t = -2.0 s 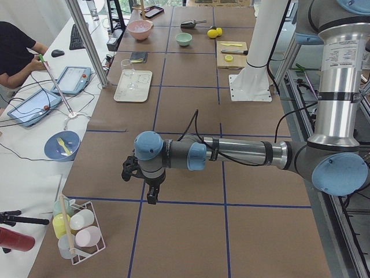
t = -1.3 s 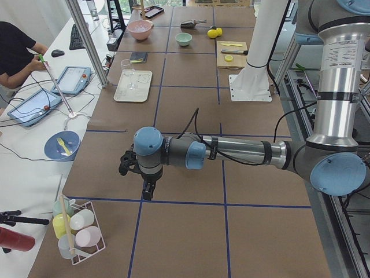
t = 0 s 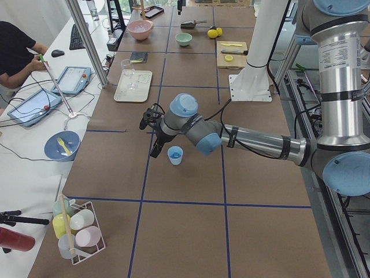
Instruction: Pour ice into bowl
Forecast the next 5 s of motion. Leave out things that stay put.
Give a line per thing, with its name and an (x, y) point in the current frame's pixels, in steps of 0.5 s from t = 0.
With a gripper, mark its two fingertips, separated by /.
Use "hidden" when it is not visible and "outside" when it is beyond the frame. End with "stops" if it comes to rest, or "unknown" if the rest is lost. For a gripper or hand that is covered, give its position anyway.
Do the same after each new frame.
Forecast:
green bowl: (184, 39) (184, 39) (184, 39) (184, 39) (185, 39) (184, 38) (181, 40) (181, 60) (180, 78) (181, 88) (181, 97)
robot's left gripper: (152, 155)/(159, 139) (160, 148)/(166, 133) (164, 147)/(169, 131) (168, 145)/(172, 130) (170, 144)/(173, 129) (171, 144)/(175, 130) (181, 150)/(184, 135) (189, 155)/(190, 140) (192, 158)/(192, 144) (189, 161)/(189, 147) (186, 162)/(186, 148)
robot's right gripper: (180, 16)/(181, 13) (179, 30)/(181, 27) (181, 36)/(182, 32) (184, 38)/(185, 34) (185, 38)/(185, 37) (186, 37)/(186, 36) (183, 40)/(183, 40) (183, 57)/(183, 57) (184, 75)/(184, 75) (182, 92)/(182, 92) (183, 97)/(184, 96)

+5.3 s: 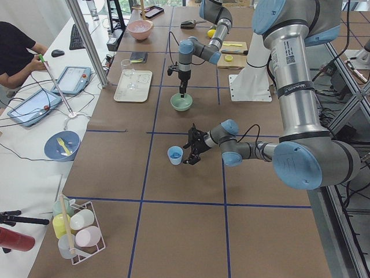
light blue cup: (175, 155) (175, 155) (175, 155) (175, 155) (175, 155) (174, 156) (173, 156) (171, 153) (167, 140) (162, 126) (163, 116)
robot's left gripper: (184, 162)/(184, 149) (180, 166)/(180, 152) (178, 165)/(178, 152) (177, 166)/(177, 153) (176, 166)/(176, 154) (175, 166)/(175, 154) (172, 166)/(172, 154) (170, 164)/(170, 154) (163, 152)/(164, 143) (159, 136)/(160, 128) (157, 116)/(160, 110)
robot's right gripper: (183, 98)/(184, 94) (182, 97)/(185, 91) (181, 95)/(184, 88) (179, 93)/(182, 87) (179, 93)/(182, 86) (178, 90)/(181, 84) (176, 86)/(179, 80) (175, 84)/(179, 79) (175, 76)/(179, 71) (175, 72)/(179, 68) (175, 72)/(179, 67)

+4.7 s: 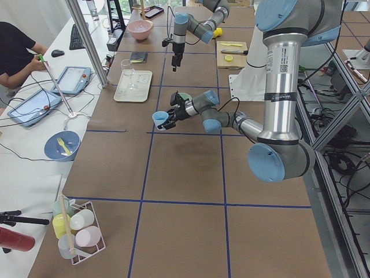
light blue cup: (161, 120) (164, 113) (167, 105) (173, 104) (179, 103) (184, 101) (183, 98) (179, 96) (176, 94) stops
robot's left gripper: (158, 128)/(160, 121) (158, 116)/(160, 110) (164, 110)/(167, 108) (169, 106)/(172, 107) (177, 101)/(181, 106) (179, 102)/(184, 108) (178, 98)/(182, 105) (173, 95)/(178, 103) (170, 90)/(174, 98) (170, 90)/(174, 98) (169, 96)/(173, 105)
robot's right gripper: (175, 72)/(179, 68) (174, 71)/(178, 67) (175, 66)/(179, 62) (177, 63)/(180, 59) (177, 63)/(180, 59) stops

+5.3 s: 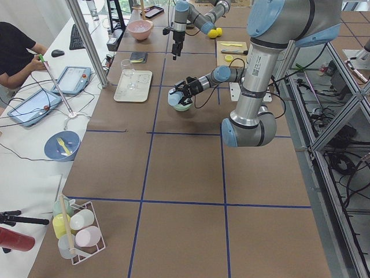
light blue cup: (175, 97) (173, 96) (172, 95) (171, 94) (171, 93) (169, 96) (169, 107) (169, 123) (169, 134) (169, 144) (169, 149)
robot's left gripper: (169, 95)/(174, 105) (168, 92)/(172, 102) (167, 90)/(171, 101) (166, 91)/(170, 101) (166, 89)/(169, 99) (165, 92)/(167, 101) (163, 103)/(166, 110) (164, 123)/(167, 126) (165, 139)/(169, 139) (163, 151)/(168, 147) (163, 155)/(167, 147)
robot's right gripper: (175, 61)/(179, 57) (176, 60)/(180, 56) (176, 60)/(180, 56) (176, 60)/(180, 57) (176, 60)/(180, 57) (176, 60)/(180, 57) (177, 61)/(181, 58) (180, 64)/(183, 61) (181, 66)/(184, 63) stops

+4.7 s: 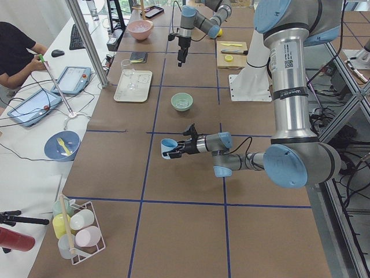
light blue cup: (169, 148) (169, 149) (169, 150) (171, 151) (172, 152) (175, 152) (178, 153) (180, 154) stops
robot's left gripper: (163, 154)/(168, 148) (164, 156)/(167, 147) (164, 157)/(167, 148) (165, 161)/(169, 152) (168, 160)/(172, 151) (173, 160)/(177, 151) (175, 161)/(179, 151) (176, 163)/(180, 151) (176, 164)/(181, 150) (177, 163)/(182, 150) (179, 161)/(184, 147)
robot's right gripper: (180, 67)/(184, 64) (180, 68)/(183, 65) (180, 74)/(183, 70) (178, 82)/(182, 77) (176, 86)/(180, 81) (177, 87)/(181, 82) (179, 89)/(182, 83) (179, 89)/(183, 83) (179, 89)/(183, 83) (180, 90)/(184, 84) (182, 95)/(185, 89)

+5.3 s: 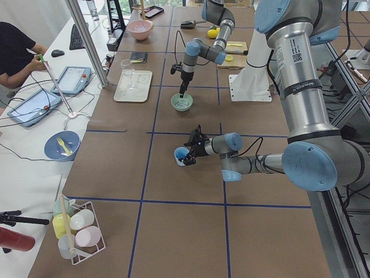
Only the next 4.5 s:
green bowl: (182, 102) (182, 102) (182, 102) (182, 102) (180, 90) (178, 76) (176, 63) (180, 54) (184, 45) (188, 36)
robot's left gripper: (179, 160)/(184, 146) (180, 156)/(186, 142) (180, 155)/(186, 141) (180, 156)/(185, 141) (172, 158)/(180, 145) (159, 156)/(169, 144) (154, 157)/(164, 145) (135, 156)/(148, 146) (136, 159)/(148, 148) (137, 161)/(149, 150)
robot's right gripper: (182, 98)/(185, 91) (182, 100)/(185, 93) (184, 100)/(185, 96) (184, 98)/(185, 98) (183, 95)/(183, 95) (180, 82)/(180, 82) (178, 61)/(178, 61) (181, 48)/(181, 48) (184, 35)/(184, 35) (189, 33)/(189, 33)

